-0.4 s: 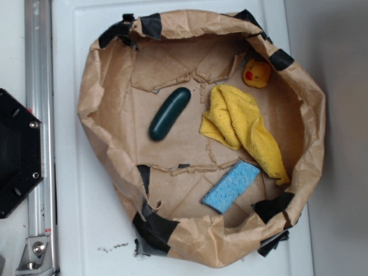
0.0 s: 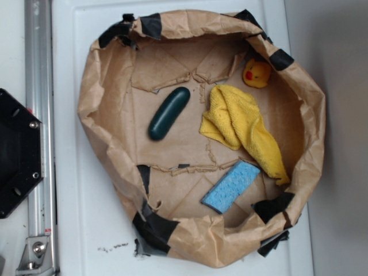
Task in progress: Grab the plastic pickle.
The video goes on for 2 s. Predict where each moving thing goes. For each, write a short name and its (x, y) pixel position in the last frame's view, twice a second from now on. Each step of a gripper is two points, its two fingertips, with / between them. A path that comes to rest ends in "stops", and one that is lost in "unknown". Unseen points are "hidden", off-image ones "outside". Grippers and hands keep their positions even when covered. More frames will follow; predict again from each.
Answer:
black robot gripper: outside (125, 157)/(121, 79) (167, 145)/(155, 86) (180, 135)/(169, 96) (174, 126)/(170, 106)

